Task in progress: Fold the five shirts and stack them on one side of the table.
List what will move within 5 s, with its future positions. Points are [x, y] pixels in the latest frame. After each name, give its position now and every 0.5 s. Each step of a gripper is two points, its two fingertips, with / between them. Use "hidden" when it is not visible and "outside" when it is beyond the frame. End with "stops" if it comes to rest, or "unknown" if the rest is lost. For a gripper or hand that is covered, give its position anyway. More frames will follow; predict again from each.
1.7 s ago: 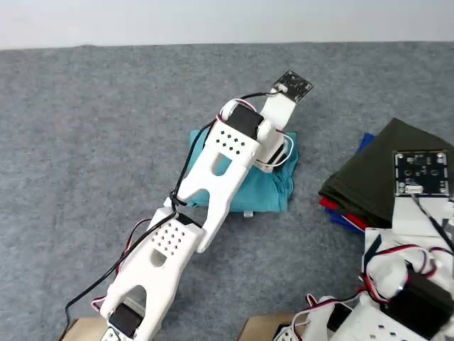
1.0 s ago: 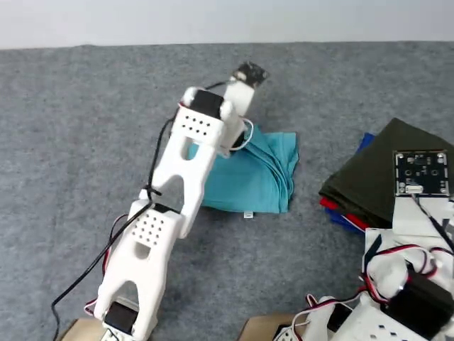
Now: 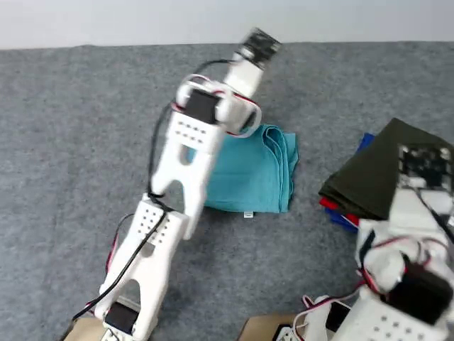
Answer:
teal folded shirt: [241, 170] [241, 170] [241, 170] [242, 169] [241, 170] [241, 170] [241, 170] [241, 165] [245, 145] stops
left gripper: [231, 131]/[237, 134] [150, 120]/[157, 121] [111, 115]/[118, 115] [99, 123]/[106, 123] [73, 140]/[81, 140] [60, 182]/[67, 183] [21, 199]/[28, 197] [20, 200]/[27, 198] [20, 200]/[27, 198] [20, 201]/[28, 199] [23, 203]/[30, 200]
right gripper: [398, 232]/[391, 232] [322, 171]/[316, 173] [285, 145]/[279, 147] [292, 141]/[285, 142] [286, 149]/[275, 152] [290, 167]/[271, 169] [285, 183]/[256, 188] [285, 167]/[263, 177] [292, 136]/[286, 141] [295, 127]/[286, 131] [287, 132]/[268, 127]

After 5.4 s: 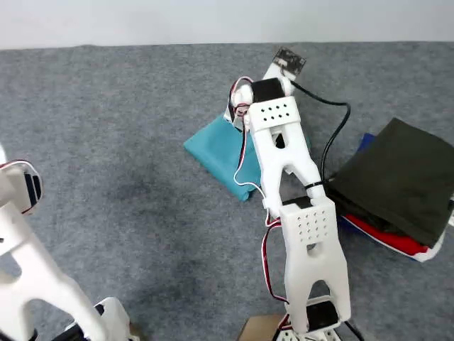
teal folded shirt: [248, 143] [248, 143] [249, 139] [244, 135] [280, 114] [326, 113] [375, 135] [369, 135] [388, 156] [402, 175] [403, 178]
left gripper: [23, 203]/[31, 201] [23, 203]/[31, 201] [29, 206]/[36, 204] [30, 206]/[37, 205] [30, 206]/[37, 205] [30, 206]/[37, 205] [30, 206]/[37, 205] [30, 206]/[37, 205] [32, 207]/[39, 206] [34, 209]/[41, 207] [37, 211]/[44, 210]
right gripper: [265, 146]/[240, 131] [254, 149]/[234, 136] [253, 142]/[246, 137] [254, 134]/[248, 131] [288, 110]/[282, 108] [334, 104]/[329, 101] [391, 124]/[385, 121] [387, 124]/[382, 121] [408, 149]/[400, 146] [431, 166]/[418, 161] [432, 153]/[416, 148]

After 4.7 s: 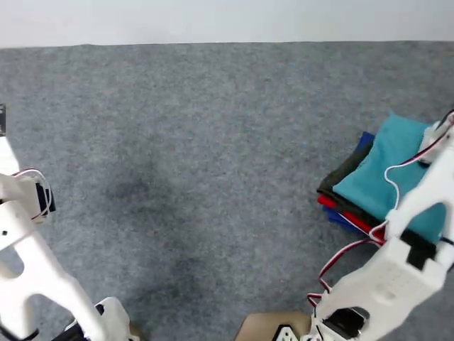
right gripper: [436, 166]/[421, 161] [430, 145]/[414, 139] [425, 144]/[409, 139] [380, 181]/[365, 176] [388, 180]/[374, 174] [411, 172]/[396, 167] [406, 168]/[391, 163] [437, 164]/[422, 159] [438, 158]/[423, 153] [433, 161]/[418, 156] [429, 164]/[414, 159]

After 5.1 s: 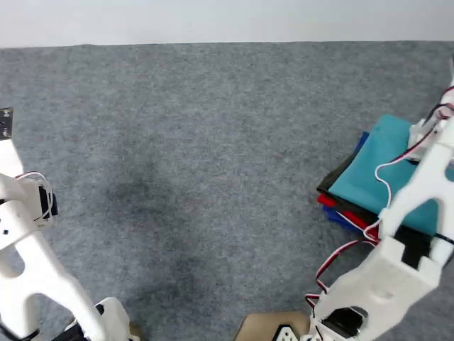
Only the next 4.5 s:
left gripper: [38, 212]/[45, 210] [38, 212]/[45, 211] [39, 213]/[46, 212] [45, 221]/[52, 221] [55, 235]/[62, 234] [93, 238]/[100, 239] [113, 241]/[120, 242] [128, 244]/[135, 244] stops
right gripper: [428, 165]/[413, 160] [419, 165]/[404, 160] [410, 164]/[395, 161] [387, 176]/[372, 174] [355, 197]/[340, 196] [350, 236]/[340, 234] [339, 247]/[331, 246] [329, 256]/[322, 257] [325, 260]/[318, 261] [324, 260]/[317, 261]

